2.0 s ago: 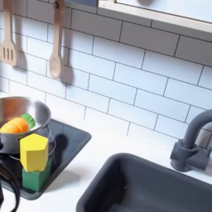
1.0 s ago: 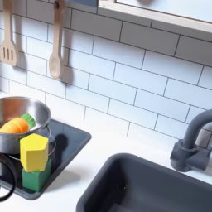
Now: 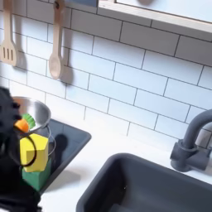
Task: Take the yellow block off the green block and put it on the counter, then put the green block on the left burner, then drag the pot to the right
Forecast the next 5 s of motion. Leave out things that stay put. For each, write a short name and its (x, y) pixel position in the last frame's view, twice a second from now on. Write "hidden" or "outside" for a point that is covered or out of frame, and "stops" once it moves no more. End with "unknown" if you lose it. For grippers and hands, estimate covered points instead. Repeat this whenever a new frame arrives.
yellow pentagonal block: (34, 153) (34, 153) (34, 153) (34, 153) (34, 153) (36, 153) (39, 152) (38, 152) (37, 152) (33, 151) (30, 150)
gripper: outside (16, 191) (34, 169) (41, 161) (44, 149) (46, 142) (36, 144) (34, 145) (32, 156) (32, 158) (27, 156)

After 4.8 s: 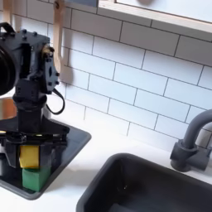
yellow pentagonal block: (31, 150) (30, 150) (34, 149) (60, 145) (73, 148) (86, 152) (88, 157) stops
gripper: (28, 156) (27, 157) (34, 156) (61, 148) (83, 148) (88, 155) (84, 162) (83, 161) (89, 150) (81, 132) (58, 149)

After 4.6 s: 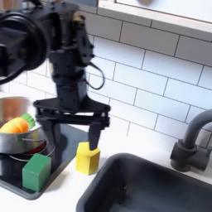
green block: (36, 173) (36, 173) (36, 173) (36, 173) (36, 173) (36, 173) (36, 173) (36, 173) (35, 174) (34, 165) (16, 157)
gripper: (76, 134) (54, 153) (42, 162) (34, 160) (31, 162) (32, 169) (34, 172) (35, 172) (35, 172) (36, 163) (13, 155)

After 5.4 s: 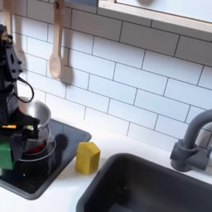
green block: (5, 151) (1, 144) hidden hidden hidden hidden hidden hidden hidden hidden hidden
gripper: (3, 149) outside outside outside outside outside outside outside outside outside outside

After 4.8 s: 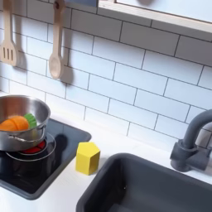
steel pot: (18, 123) (18, 123) (18, 123) (18, 123) (18, 123) (18, 123) (18, 123) (21, 122) (23, 121) stops
orange toy carrot: (18, 124) (18, 124) (18, 124) (18, 124) (18, 124) (18, 124) (18, 124) (21, 123) (23, 122) stops

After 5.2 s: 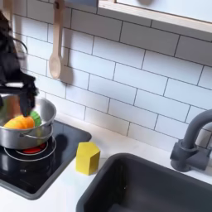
steel pot: (23, 121) (23, 121) (23, 121) (23, 121) (26, 123) (33, 128) (38, 132) (41, 135) (42, 136) stops
orange toy carrot: (23, 122) (23, 122) (23, 122) (23, 122) (26, 125) (36, 130) (43, 134) (45, 136) (47, 137) (43, 137) (45, 137)
gripper: (10, 103) (19, 115) (16, 106) (13, 105) (19, 129) (37, 139) (45, 141) (45, 142) (47, 137) (46, 123) (46, 121)

